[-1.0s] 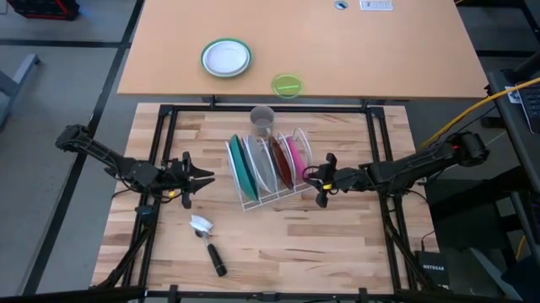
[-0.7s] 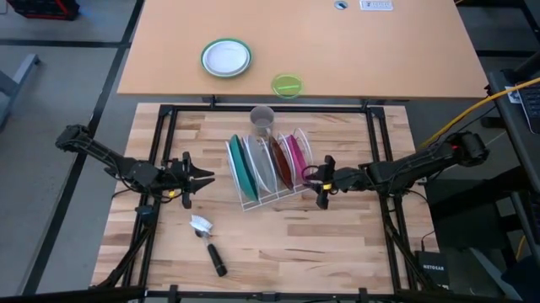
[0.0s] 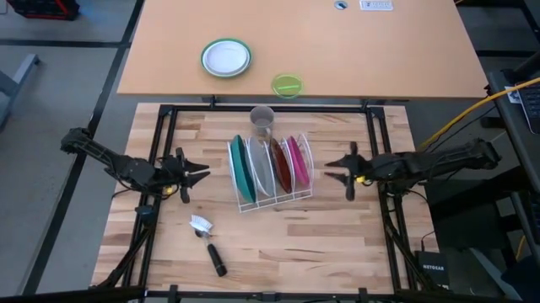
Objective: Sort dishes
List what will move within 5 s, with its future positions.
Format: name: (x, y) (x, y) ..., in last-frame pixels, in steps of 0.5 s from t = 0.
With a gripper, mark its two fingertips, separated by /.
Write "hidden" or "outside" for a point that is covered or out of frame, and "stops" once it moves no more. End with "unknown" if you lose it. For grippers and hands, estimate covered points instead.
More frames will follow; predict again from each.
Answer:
robot's left gripper: (209, 168)/(210, 172) (208, 167)/(209, 171) (206, 164)/(208, 168) (202, 155)/(204, 158) (204, 152)/(207, 156) (196, 141)/(199, 145) (196, 144)/(198, 148) stops
robot's right gripper: (323, 173)/(324, 166) (340, 168)/(342, 161) (338, 179)/(338, 173) (338, 187)/(337, 180) stops

